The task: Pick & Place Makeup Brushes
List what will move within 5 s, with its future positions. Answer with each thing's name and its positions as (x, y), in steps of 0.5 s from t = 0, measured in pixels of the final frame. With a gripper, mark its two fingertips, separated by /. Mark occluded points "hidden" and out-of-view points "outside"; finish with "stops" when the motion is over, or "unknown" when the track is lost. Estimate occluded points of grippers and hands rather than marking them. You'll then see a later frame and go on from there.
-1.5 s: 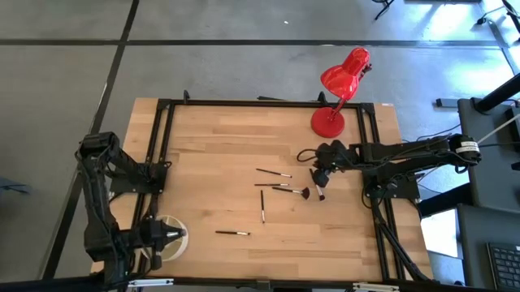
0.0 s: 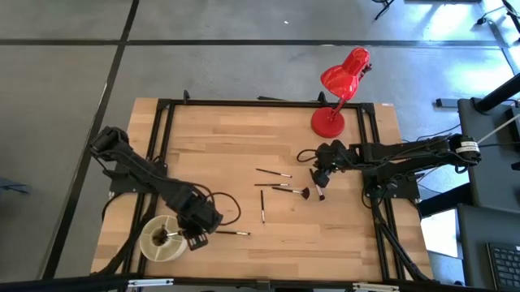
robot's left gripper: (189, 232)/(191, 236) (185, 221)/(187, 224) (257, 219)/(257, 224) (249, 232)/(249, 239) (248, 231)/(248, 234) (242, 215)/(242, 215) (199, 208)/(200, 208) (182, 220)/(183, 221) (181, 221)/(181, 222) (180, 224)/(181, 227) (183, 204)/(186, 210)

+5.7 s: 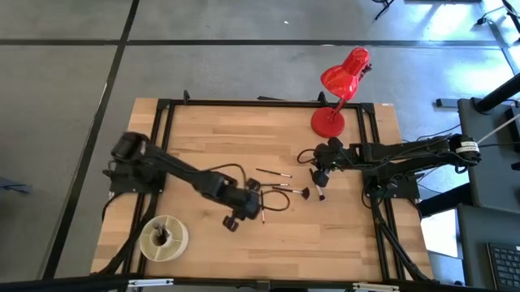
robot's left gripper: (256, 207)/(253, 213) (269, 218)/(264, 222) (265, 217)/(261, 219) (272, 209)/(269, 212) (269, 206)/(263, 211) (262, 210)/(261, 211) (260, 198)/(260, 199) (218, 192)/(219, 193) (188, 209)/(189, 210) (181, 212)/(181, 212) (182, 223)/(182, 224)

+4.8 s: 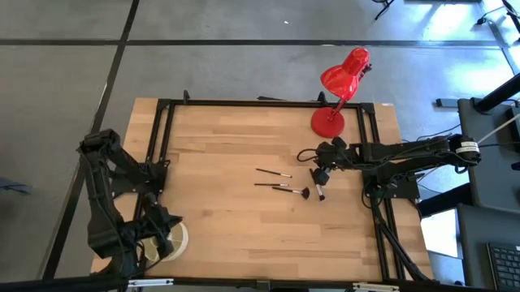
thin black makeup brush: (274, 173) (274, 173) (274, 173) (274, 173) (274, 173) (274, 173) (271, 173) (266, 172) (262, 172) hidden hidden
robot's left gripper: (182, 219)/(182, 219) (177, 228)/(177, 229) (177, 223)/(178, 230) (198, 189)/(202, 196) (268, 165)/(269, 171) (297, 167)/(297, 173) (296, 174)/(296, 180) (289, 177)/(289, 180) (279, 163)/(279, 164) (226, 180)/(226, 180) (191, 201)/(191, 201)
robot's right gripper: (314, 161)/(315, 159) (314, 161)/(315, 159) (314, 161)/(315, 159) (311, 160)/(312, 158) (310, 160)/(311, 157) (322, 149)/(324, 146) stops

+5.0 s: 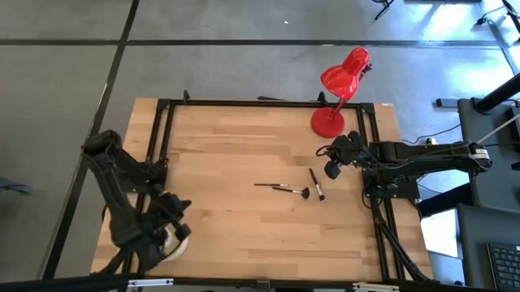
robot's left gripper: (191, 201)/(191, 201) (184, 209)/(185, 210) (187, 214)/(188, 215) (185, 222)/(185, 222) (177, 223)/(179, 228) (187, 212)/(190, 218) (212, 199)/(215, 203) (195, 211)/(197, 214) (177, 227)/(179, 229) (166, 227)/(168, 229) (201, 201)/(201, 202)

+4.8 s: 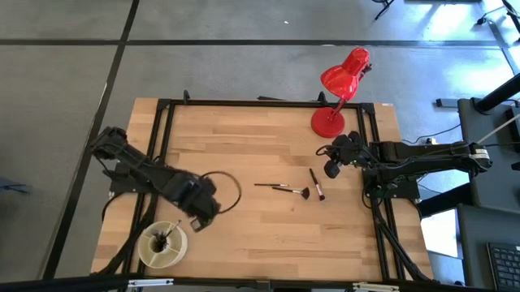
robot's left gripper: (194, 206)/(195, 208) (187, 209)/(187, 209) (174, 227)/(174, 227) (202, 200)/(202, 201) (291, 169)/(292, 174) (298, 181)/(298, 188) (286, 180)/(286, 186) (285, 175)/(285, 175) (278, 172)/(278, 172) (249, 174)/(249, 174) (248, 173)/(248, 173)
robot's right gripper: (324, 151)/(326, 149) (324, 151)/(326, 149) (325, 152)/(327, 149) (322, 150)/(324, 148) (322, 148)/(324, 145) (328, 145)/(331, 143) (328, 145)/(331, 143) (328, 146)/(331, 143) (328, 146)/(331, 143) (298, 165)/(298, 162) (261, 185)/(258, 179)

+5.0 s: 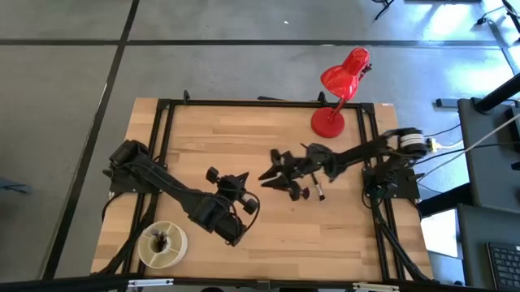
cream round brush holder: (162, 244) (162, 244) (162, 244) (162, 244) (162, 244) (162, 244) (162, 244) (162, 244) (169, 244) (175, 243) (175, 243)
makeup brush with silver ferrule: (158, 238) (158, 238) (158, 238) (158, 238) (158, 238) (158, 238) (158, 238) (158, 238) (165, 238) (171, 238) (171, 238)
black and silver makeup brush: (160, 242) (160, 242) (160, 242) (160, 242) (160, 242) (160, 242) (160, 242) (160, 242) (167, 241) (173, 241) (173, 241)
thin black makeup brush: (162, 239) (162, 239) (162, 239) (162, 239) (162, 239) (162, 239) (162, 239) (162, 239) (169, 239) (175, 239) (175, 239)
thin black makeup brush: (162, 239) (162, 239) (162, 239) (162, 239) (162, 239) (162, 239) (162, 239) (162, 239) (170, 239) (175, 239) (175, 239)
thin black makeup brush: hidden hidden hidden hidden hidden (194, 220) (178, 231) (177, 231) (186, 229) (198, 222) (223, 197)
robot's left gripper: (248, 173)/(248, 173) (245, 169)/(245, 169) (247, 170)/(248, 170) (237, 164)/(238, 165) (204, 146)/(208, 151) (188, 141)/(193, 144) (184, 142)/(188, 145) (183, 142)/(188, 145) (185, 149)/(189, 153) stops
robot's right gripper: (261, 185)/(258, 179) (249, 184)/(246, 177) (242, 181)/(240, 176) (230, 186)/(230, 185) (218, 201)/(218, 200) (197, 221)/(196, 219) (182, 231)/(181, 230) (183, 234)/(182, 234) (190, 231)/(190, 231) (194, 226)/(193, 225) (224, 197)/(223, 196)

